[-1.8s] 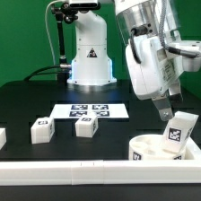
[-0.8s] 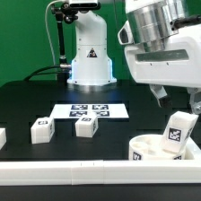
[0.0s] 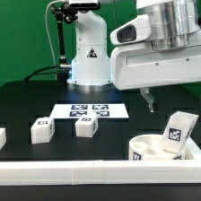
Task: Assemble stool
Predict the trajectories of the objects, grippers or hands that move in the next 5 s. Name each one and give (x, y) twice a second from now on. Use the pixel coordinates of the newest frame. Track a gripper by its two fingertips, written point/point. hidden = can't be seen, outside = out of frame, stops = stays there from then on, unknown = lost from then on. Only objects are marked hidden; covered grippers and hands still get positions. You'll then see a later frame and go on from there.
white stool leg: (178, 133) (178, 133) (178, 133) (178, 133) (177, 133) (176, 133) (174, 134) (174, 135) (172, 135) (170, 135) (170, 135)
gripper: (160, 110)/(199, 108) (161, 114)/(199, 107) (162, 118)/(193, 108) (166, 123)/(184, 112) (169, 128)/(186, 117) (170, 126)/(181, 120) (167, 126)/(180, 121) (163, 126)/(182, 123) (162, 125)/(183, 124) (160, 125)/(181, 125) (164, 124)/(180, 127)

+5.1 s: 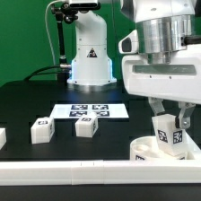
gripper: (165, 123)/(180, 127) (169, 123)/(176, 128) (174, 122)/(173, 129) (176, 118)/(173, 130) (176, 111)/(177, 121) (167, 109)/(189, 117) (163, 109)/(199, 112) (157, 113)/(198, 109) (157, 115)/(195, 107) (170, 117)/(194, 108) (172, 120)/(186, 109)

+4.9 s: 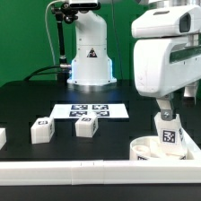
white stool leg: (170, 134) (170, 134) (170, 134) (167, 134) (169, 134) (170, 133) (173, 134) (176, 134) (179, 135) (181, 136) (184, 137)
gripper: (171, 118)/(187, 108) (172, 129)/(183, 117) (171, 132)/(180, 122) (172, 130)/(178, 124) (165, 130)/(180, 125) (162, 129)/(182, 126) (162, 128)/(183, 127) (166, 127)/(185, 129) (168, 126)/(183, 130) (171, 125)/(179, 131) (179, 125)/(179, 132)

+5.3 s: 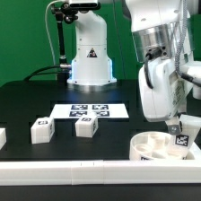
gripper: (181, 124)/(177, 132) (182, 124)/(176, 133) (179, 111)/(175, 123) (175, 94)/(181, 105) (162, 96)/(176, 107) (149, 97)/(172, 105) (133, 102)/(167, 105) (94, 112)/(126, 115) (94, 113)/(125, 116) (78, 115)/(109, 120) (76, 116)/(107, 120)

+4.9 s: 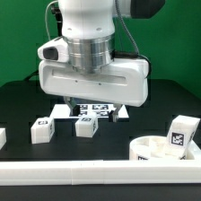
white stool leg: (87, 125) (87, 125) (87, 125) (87, 125) (87, 125) (87, 125) (87, 125) (88, 125) (93, 119) (104, 106) (108, 101)
gripper: (78, 115)/(109, 120) (67, 121)/(98, 123) (68, 119)/(98, 122) (64, 117)/(93, 120) (68, 121)/(97, 123) (68, 123)/(97, 125) (73, 126)/(101, 128) (77, 127)/(98, 128) (79, 127)/(93, 128) (98, 100)/(114, 102) (97, 104)/(114, 106)

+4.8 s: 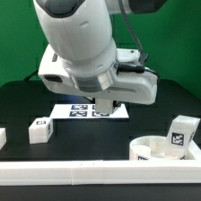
white stool leg: (107, 102) (108, 101) (111, 104) (113, 108) (120, 111) (129, 112) (139, 115) (144, 119) (145, 122) (144, 128) (144, 128)
gripper: (98, 102)/(114, 104) (99, 101)/(116, 102) (102, 101)/(121, 101) (104, 104)/(124, 104) (104, 103)/(126, 103) (123, 104)/(145, 103) (127, 104)/(149, 103) (133, 109)/(154, 108) (134, 112)/(155, 112) (133, 118)/(154, 117) (134, 118)/(154, 118)

